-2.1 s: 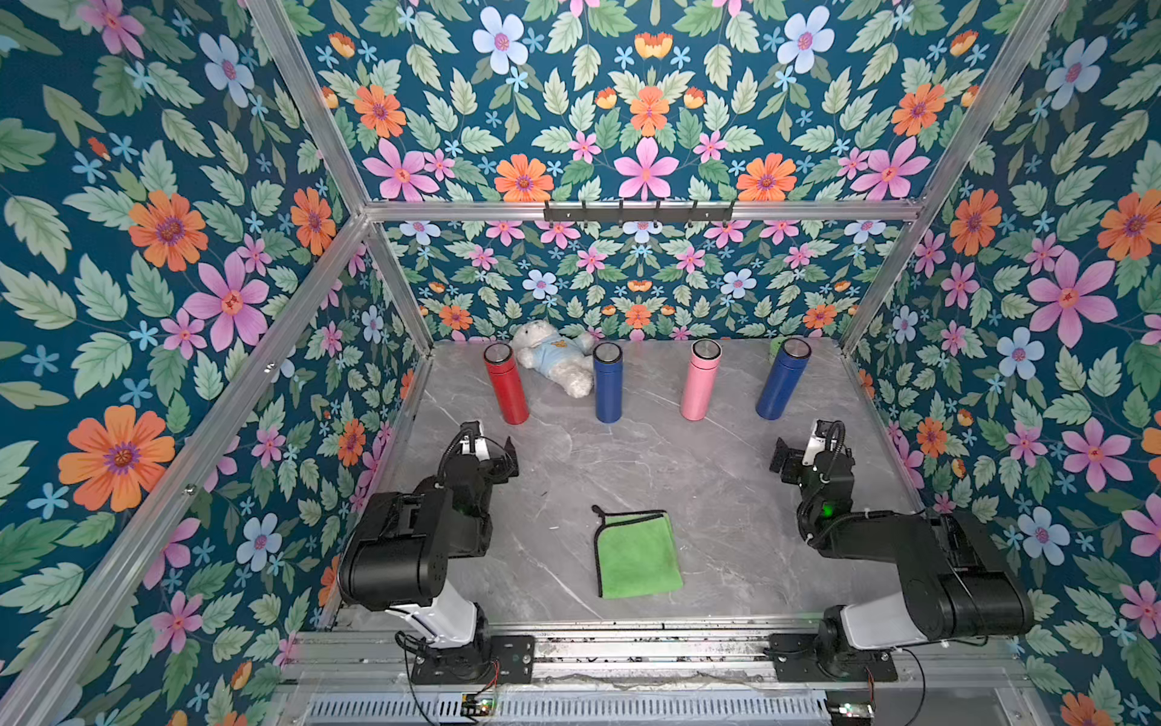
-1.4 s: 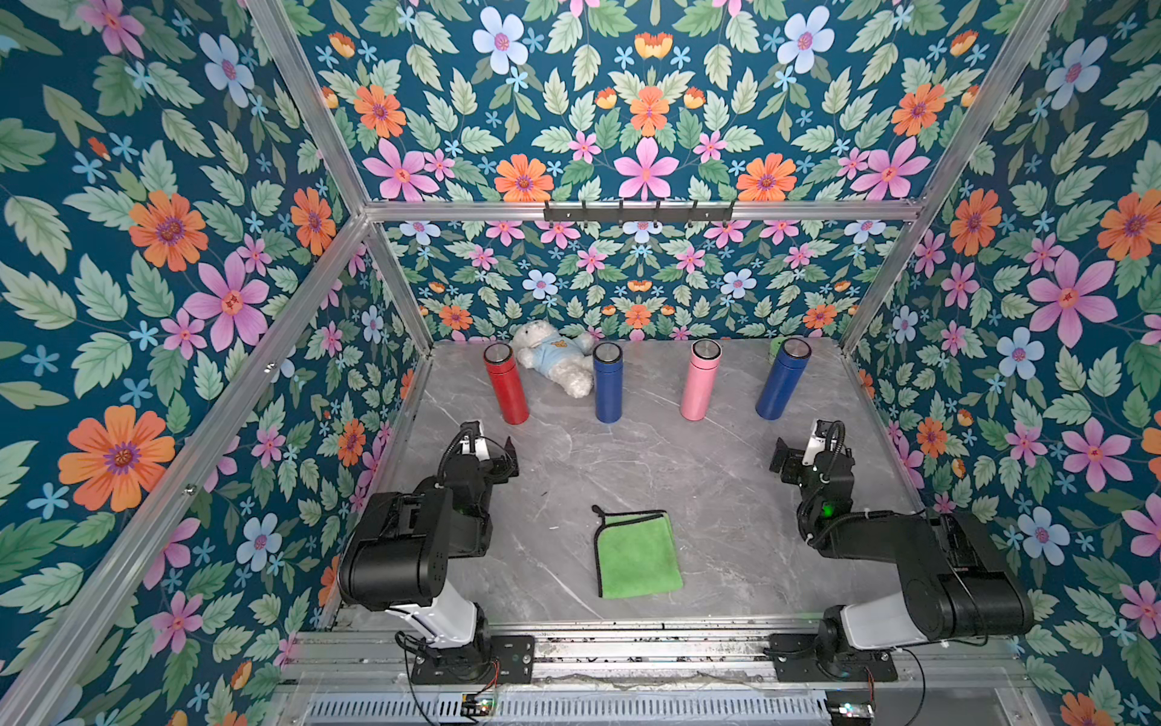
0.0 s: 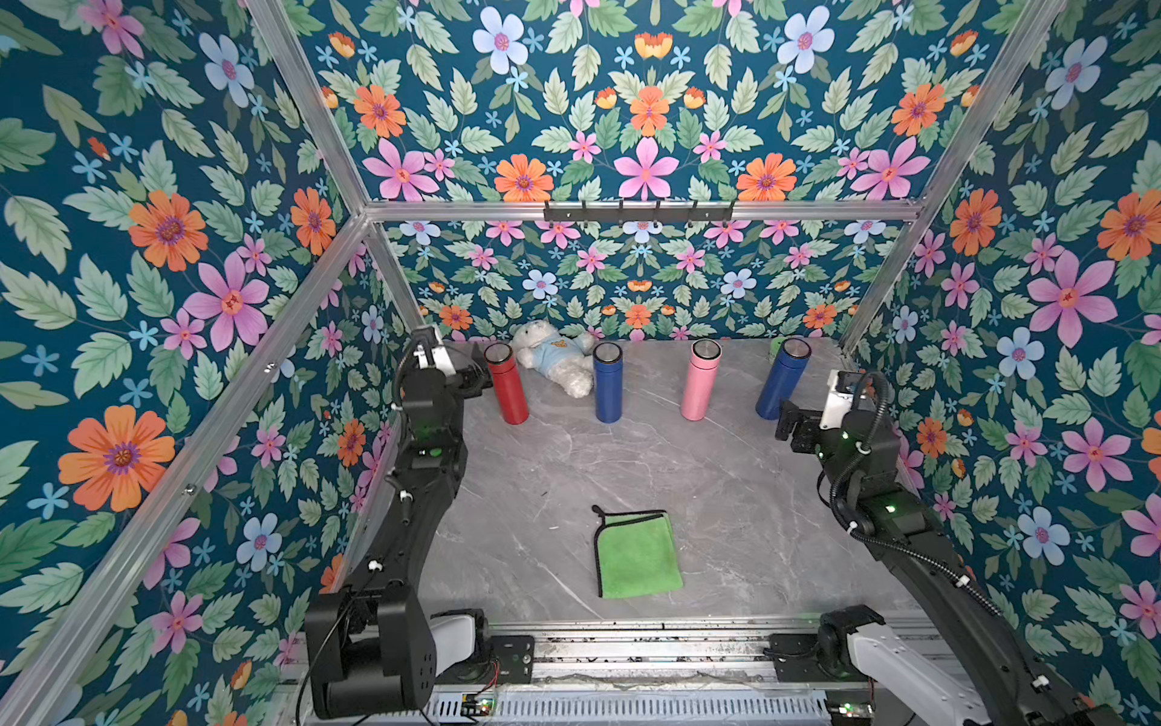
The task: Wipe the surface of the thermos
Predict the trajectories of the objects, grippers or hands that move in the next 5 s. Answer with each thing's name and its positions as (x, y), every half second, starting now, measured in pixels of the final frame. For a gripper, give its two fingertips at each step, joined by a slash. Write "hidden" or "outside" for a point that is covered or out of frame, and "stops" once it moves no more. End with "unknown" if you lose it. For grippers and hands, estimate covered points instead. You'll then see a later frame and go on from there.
red thermos: (506, 383) (506, 383) (506, 383) (506, 383) (506, 383) (506, 383) (506, 383) (506, 383) (506, 383) (506, 384) (516, 407)
robot's left gripper: (422, 355)/(475, 346) (459, 314)/(506, 310) (485, 343)/(526, 342) (490, 348)/(523, 348) (492, 350)/(520, 350) (493, 350)/(521, 351) (489, 356)/(525, 357) (488, 358)/(522, 360) (493, 364)/(519, 365) (487, 361)/(516, 363) (507, 379)/(538, 384)
robot's right gripper: (782, 400)/(835, 406) (678, 455)/(725, 440) (644, 505)/(689, 484) (645, 511)/(690, 491) (647, 514)/(693, 495) (646, 515)/(692, 495) (643, 514)/(689, 494) (644, 516)/(689, 496) (644, 518)/(689, 497) (639, 529)/(682, 506) (619, 558)/(655, 537)

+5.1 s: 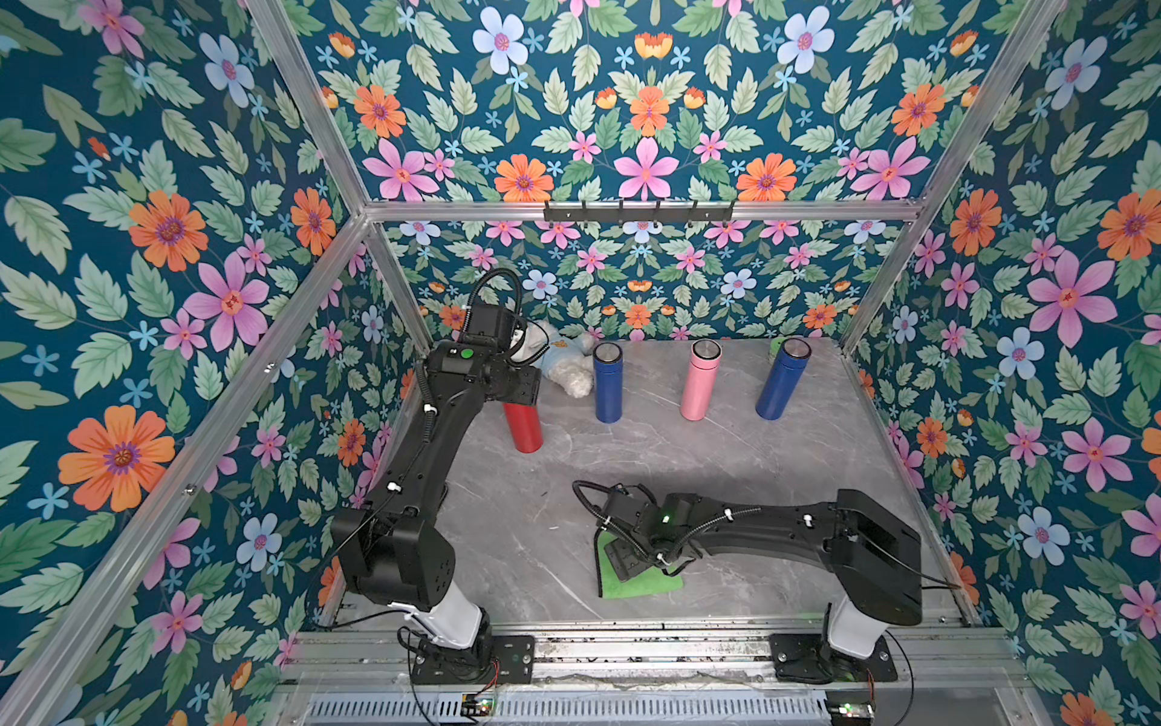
red thermos: (519, 412) (521, 417) (544, 423) (608, 448) (629, 466) (630, 480) (617, 491) (611, 497) (622, 491) stops
green cloth: (637, 555) (640, 554) (669, 544) (689, 470) (664, 452) (659, 478) (658, 472) (655, 458) (651, 446) (649, 447) (650, 481)
robot's left gripper: (505, 384)/(537, 390) (506, 390)/(538, 396) (531, 395)/(560, 404) (602, 416)/(625, 436) (629, 435)/(648, 458) (635, 446)/(651, 473) (635, 447)/(652, 473) (621, 457)/(643, 480) stops
robot's right gripper: (617, 562)/(653, 542) (630, 562)/(648, 553) (660, 545)/(664, 544) (687, 467)/(691, 468) (655, 446)/(658, 447) (650, 472)/(652, 473) (642, 482)/(645, 483) (641, 449)/(644, 450) (640, 436)/(642, 436) (641, 444)/(643, 444) (639, 483)/(641, 484)

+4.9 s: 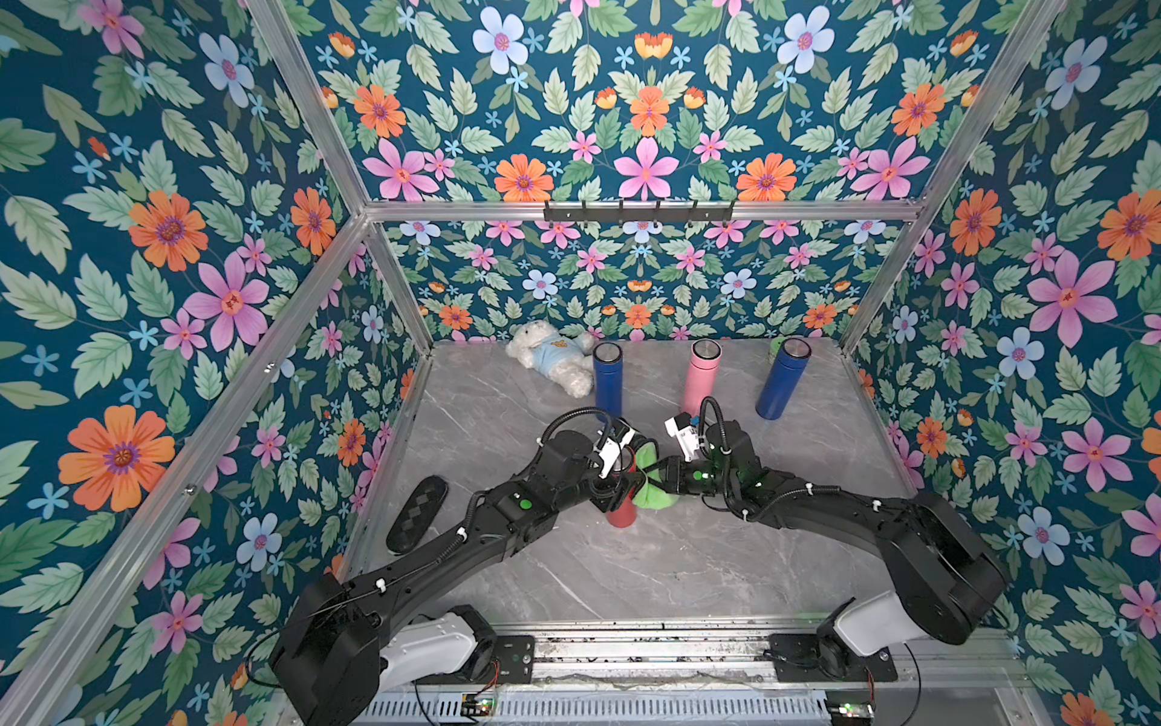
green cloth: (651, 477) (644, 497) (644, 484) (640, 484) (637, 483) (638, 497) (642, 505) (641, 497) (643, 486) stops
robot's left gripper: (616, 455)/(640, 476) (611, 459)/(636, 480) (607, 458)/(634, 477) (601, 454)/(632, 465) (593, 454)/(625, 462) (596, 449)/(628, 457) (601, 426)/(632, 434) (618, 421)/(648, 431) (620, 418)/(649, 428) (619, 421)/(648, 432) (618, 434)/(645, 446)
robot's right gripper: (640, 473)/(642, 474) (633, 494)/(635, 495) (632, 466)/(634, 466) (629, 501)/(632, 502) (623, 469)/(626, 469) (622, 501)/(625, 502) (636, 495)/(640, 494) (640, 492)/(644, 488) (632, 485)/(635, 480) (616, 472)/(617, 467) (627, 492)/(628, 487)

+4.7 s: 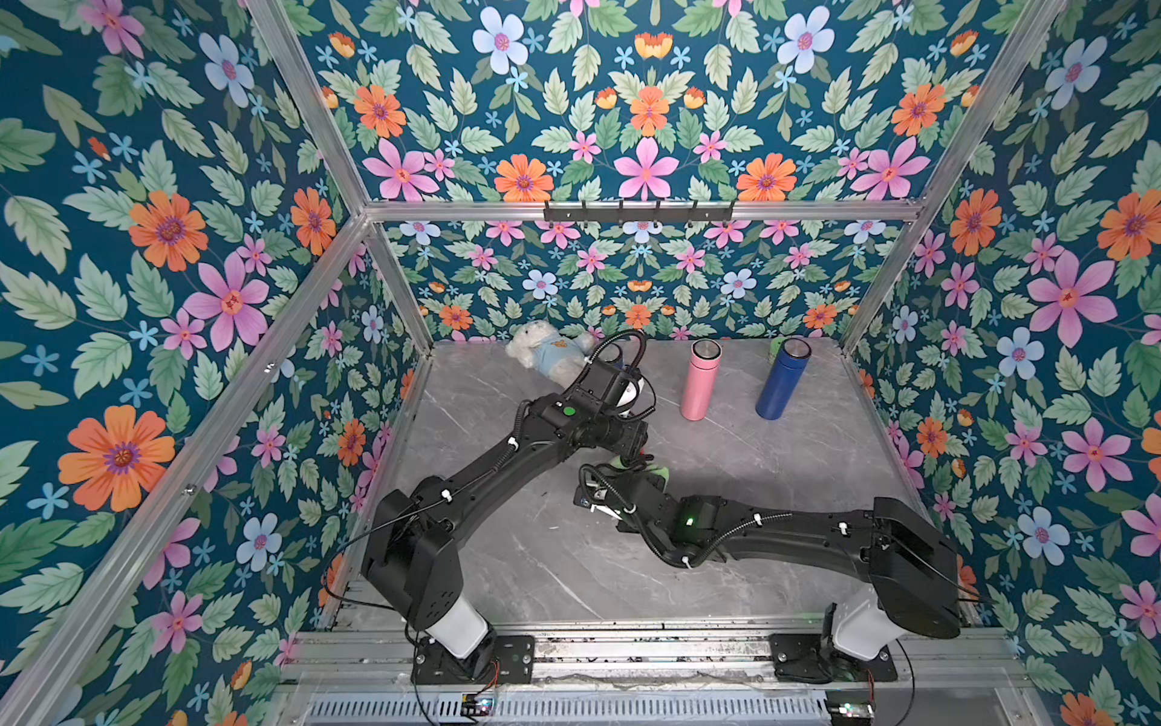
green cloth: (640, 485) (637, 481) (631, 483) (621, 478) (610, 474) (607, 473) (606, 467) (612, 475) (640, 484) (679, 487) (671, 477)
robot's left gripper: (618, 429)/(646, 441) (618, 433)/(645, 446) (616, 434)/(643, 449) (616, 433)/(642, 449) (621, 426)/(647, 442) (622, 428)/(647, 445) (624, 426)/(649, 443) (625, 427)/(650, 444) (595, 431)/(621, 446) (591, 446)/(612, 466) (614, 457)/(620, 491)
robot's right gripper: (624, 484)/(625, 479) (625, 476)/(626, 471) (623, 478)/(624, 474) (624, 496)/(624, 492) (609, 449)/(610, 445) (613, 482)/(613, 478) (604, 435)/(604, 431) (612, 471)/(612, 467) (641, 502)/(642, 497) (696, 506)/(700, 503) (659, 473)/(662, 472)

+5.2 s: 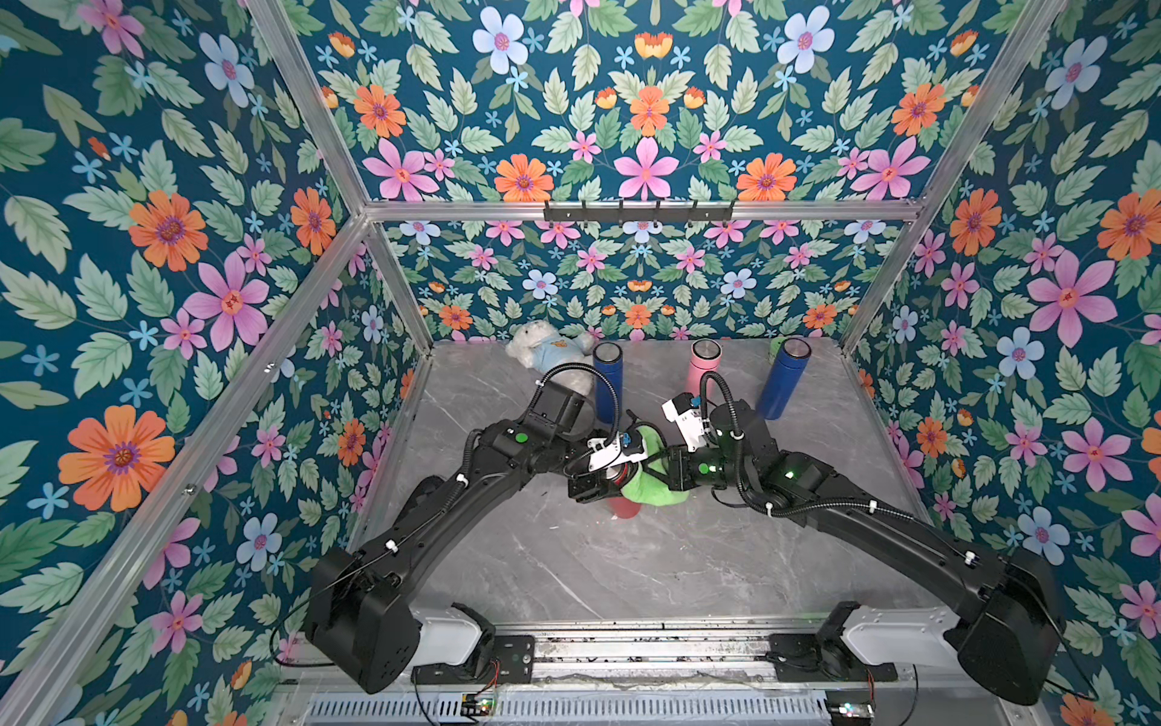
red thermos: (620, 483) (617, 486) (617, 495) (622, 506) (621, 514) (624, 512) stops
green cloth: (655, 470) (648, 463) (651, 497) (640, 465) (644, 504) (640, 489) (649, 481) (668, 477) (682, 483) (693, 487) (696, 488)
robot's left gripper: (624, 459)/(626, 494) (629, 470)/(627, 504) (636, 475)/(632, 509) (636, 488)/(630, 525) (638, 494)/(632, 531) (641, 493)/(635, 530) (642, 496)/(636, 533) (640, 479)/(643, 513) (639, 478)/(647, 510) (644, 484)/(651, 517) (641, 480)/(650, 522)
robot's right gripper: (641, 464)/(645, 464) (629, 462)/(632, 462) (634, 491)/(636, 492) (625, 466)/(628, 466) (624, 503)/(626, 504) (605, 470)/(607, 471) (618, 502)/(620, 503) (652, 478)/(655, 478) (671, 483)/(675, 483) (682, 487)/(686, 487) (686, 488)/(690, 488)

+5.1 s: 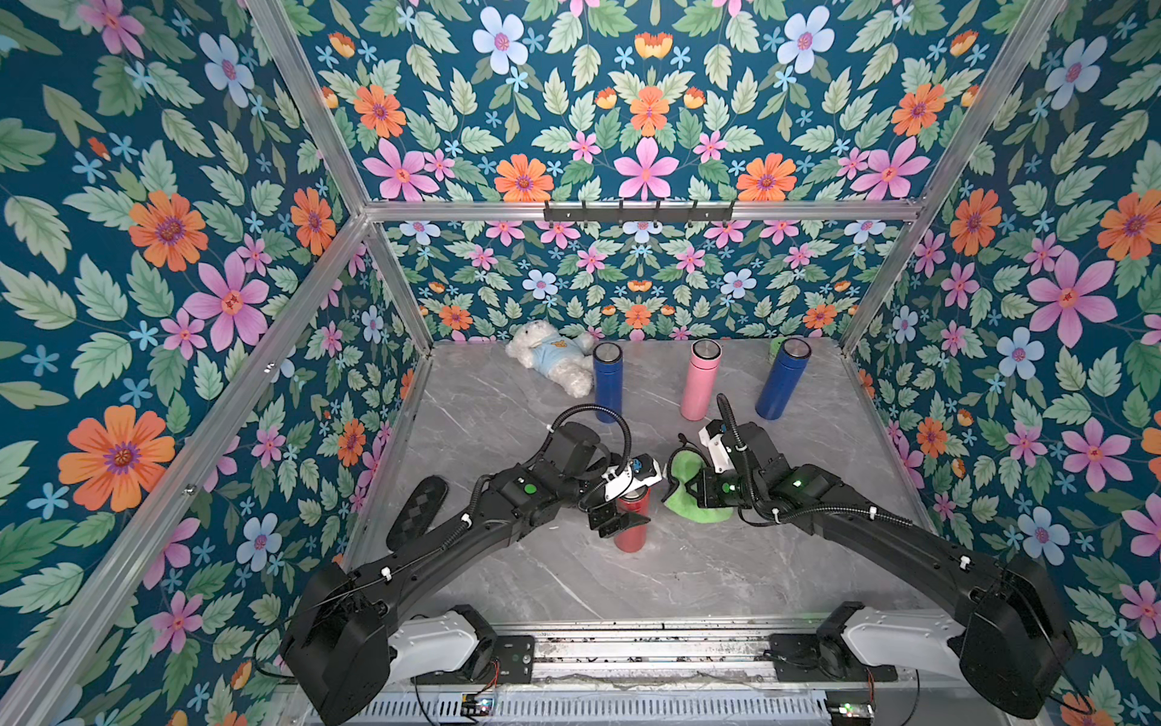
green cloth: (697, 488) (698, 488) (698, 488) (702, 485) (705, 488) (706, 487) (704, 484) (693, 481) (664, 483) (628, 457) (639, 474)
robot's right gripper: (686, 488)/(690, 488) (687, 488)/(691, 488) (688, 487)/(692, 487) (691, 485)/(696, 485) (696, 487)/(701, 487) (697, 489)/(702, 489) (697, 484)/(701, 484) (684, 479)/(688, 478) (651, 485)/(655, 484) (618, 463)/(622, 462) (638, 487)/(643, 486)

